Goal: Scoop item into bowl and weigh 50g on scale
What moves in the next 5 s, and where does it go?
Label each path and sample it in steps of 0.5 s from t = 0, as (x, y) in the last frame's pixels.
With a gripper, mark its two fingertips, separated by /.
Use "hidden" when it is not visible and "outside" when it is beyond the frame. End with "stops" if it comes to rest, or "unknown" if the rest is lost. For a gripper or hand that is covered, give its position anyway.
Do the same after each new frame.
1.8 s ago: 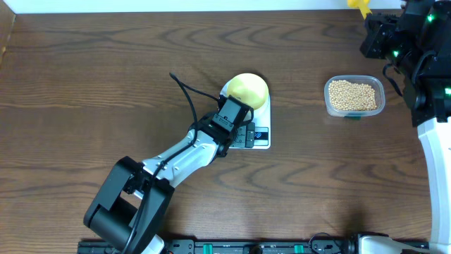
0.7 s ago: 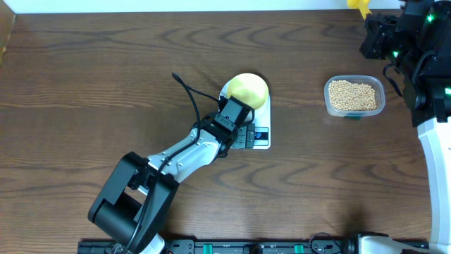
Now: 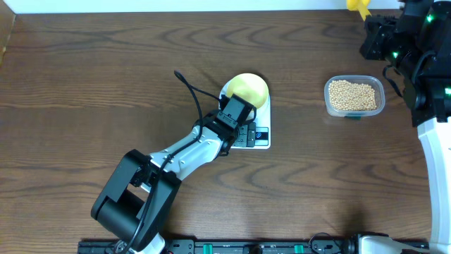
yellow measuring scoop: (359, 4) (359, 5) (359, 6) (364, 6) (389, 6) (398, 22) (385, 58) (373, 85) (366, 92) (360, 92) (352, 93)
robot's left gripper: (219, 131)/(249, 134) (218, 130)/(248, 134) (197, 123)/(231, 124) (174, 132)/(208, 128) stops
robot's right gripper: (368, 21)/(368, 21) (368, 21)/(368, 21) (367, 23)/(367, 23) (370, 24)/(370, 24) (401, 24)/(401, 24) (408, 25)/(408, 25) (392, 75)/(392, 75) (377, 99)/(377, 99) (370, 97)/(370, 97) (360, 106)/(360, 106) (351, 105)/(351, 105)

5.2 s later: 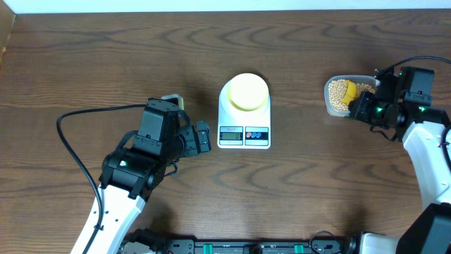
yellow measuring scoop: (350, 93) (350, 94) (350, 94) (350, 94) (350, 94) (350, 94) (350, 94) (349, 94) (350, 94) (360, 93) (352, 82)
robot's left gripper: (174, 132)/(208, 129) (174, 132)/(208, 129) (174, 132)/(208, 129) (171, 127)/(206, 122) (187, 130)/(219, 143) (183, 126)/(214, 144) stops
robot's right gripper: (350, 105)/(350, 105) (350, 106)/(350, 106) (350, 106)/(350, 106) (350, 106)/(350, 106) (350, 106)/(350, 106) (350, 106)/(350, 106) (350, 106)/(350, 106) (349, 106)/(349, 106) (355, 105)/(355, 105) (372, 107)/(372, 107) (371, 98)/(371, 98)

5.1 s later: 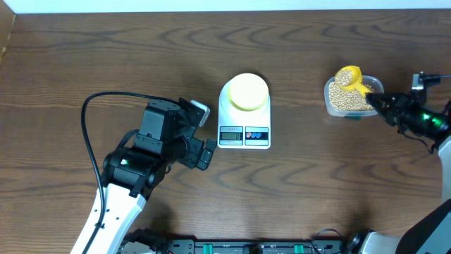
yellow measuring scoop: (351, 80) (316, 73) (282, 66) (266, 66) (264, 72) (260, 73) (255, 74) (253, 72) (293, 58) (339, 61) (369, 86)
robot's right gripper: (367, 96)/(367, 96) (342, 85)/(342, 85) (295, 76)/(295, 76) (277, 86)/(277, 86) (275, 87)/(275, 87) (273, 89)/(273, 89) (270, 90)/(270, 90) (268, 90)/(268, 90) (279, 76)/(279, 76) (357, 90)/(357, 90) (370, 104)/(370, 104)

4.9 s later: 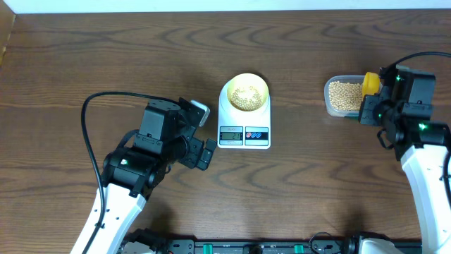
yellow measuring scoop: (371, 85) (362, 91) (354, 92) (353, 93) (353, 94) (356, 93) (359, 89) (360, 85) (330, 79) (290, 74) (273, 75)
robot's right gripper: (371, 102)/(371, 102) (361, 106)/(361, 106) (352, 106)/(352, 106) (358, 105)/(358, 105) (359, 108)/(359, 108) (364, 106)/(364, 106) (378, 106)/(378, 106) (380, 103)/(380, 103) (349, 96)/(349, 96) (307, 88)/(307, 88) (287, 90)/(287, 90)

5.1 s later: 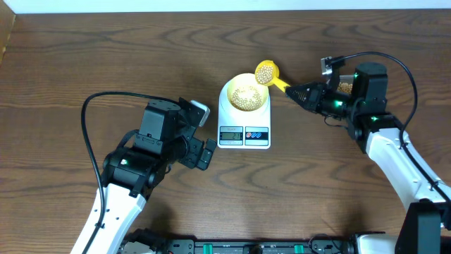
yellow measuring scoop: (269, 75) (264, 74) (260, 74) (257, 75) (256, 75) (253, 76) stops
robot's right gripper: (286, 90)/(286, 90) (280, 90)/(280, 90) (276, 91)/(276, 91) (272, 91)/(272, 91) (272, 91)/(272, 91) (272, 91)/(272, 91) (266, 94)/(266, 94) stops

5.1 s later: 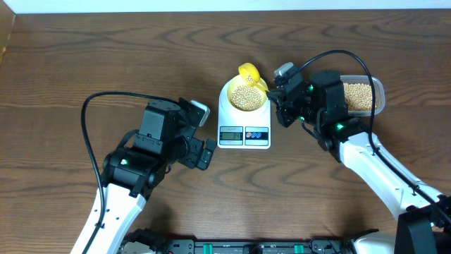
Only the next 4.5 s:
yellow measuring scoop: (251, 75) (251, 75) (252, 76) (252, 74) (275, 61) (323, 56) (344, 76) (357, 93) (346, 95) (347, 96)
robot's right gripper: (268, 93)/(268, 93) (268, 93)/(268, 93) (268, 93)/(268, 93) (272, 93)/(272, 93) (276, 78)/(276, 78) (350, 87)/(350, 87) (365, 105)/(365, 105) (348, 109)/(348, 109) (342, 109)/(342, 109) (354, 110)/(354, 110)

